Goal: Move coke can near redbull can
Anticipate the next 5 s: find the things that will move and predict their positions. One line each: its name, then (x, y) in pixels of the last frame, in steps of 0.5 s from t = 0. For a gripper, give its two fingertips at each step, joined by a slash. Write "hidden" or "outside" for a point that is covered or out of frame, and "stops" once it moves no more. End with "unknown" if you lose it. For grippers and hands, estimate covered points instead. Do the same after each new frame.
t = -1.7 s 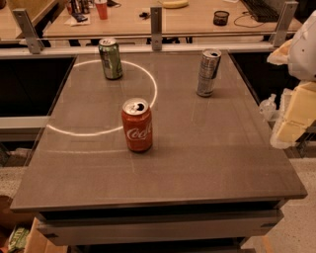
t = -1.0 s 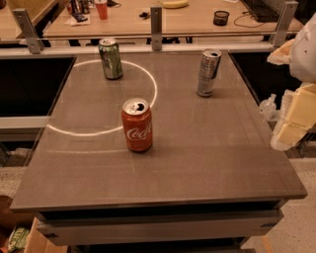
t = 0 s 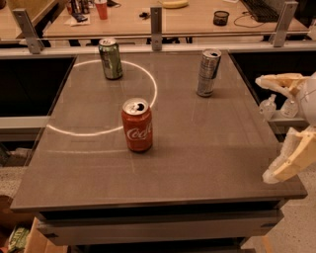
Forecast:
robot gripper: (257, 81)/(266, 178) (241, 89)/(246, 186) (226, 98)/(226, 193) (228, 109)/(226, 201) (218, 114)/(208, 202) (202, 116)/(181, 200) (191, 112)/(160, 189) (182, 106)/(143, 176) (171, 107)/(128, 169) (158, 108)/(116, 162) (146, 112)/(114, 148)

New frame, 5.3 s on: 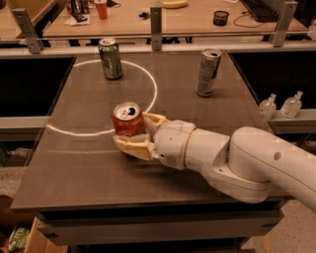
red coke can: (129, 129) (140, 133) (161, 142) (199, 146) (237, 151) (246, 137) (255, 123) (260, 114) (277, 90) (296, 78) (270, 80)
robot gripper: (139, 116)/(115, 139) (150, 117)/(127, 143) (172, 126)/(148, 154) (212, 131)/(183, 155) (252, 135)/(218, 157) (261, 122)/(226, 143) (270, 108)/(235, 128) (276, 101)/(239, 118) (295, 81)/(255, 94) (312, 73)/(274, 81) (285, 75)/(251, 84)

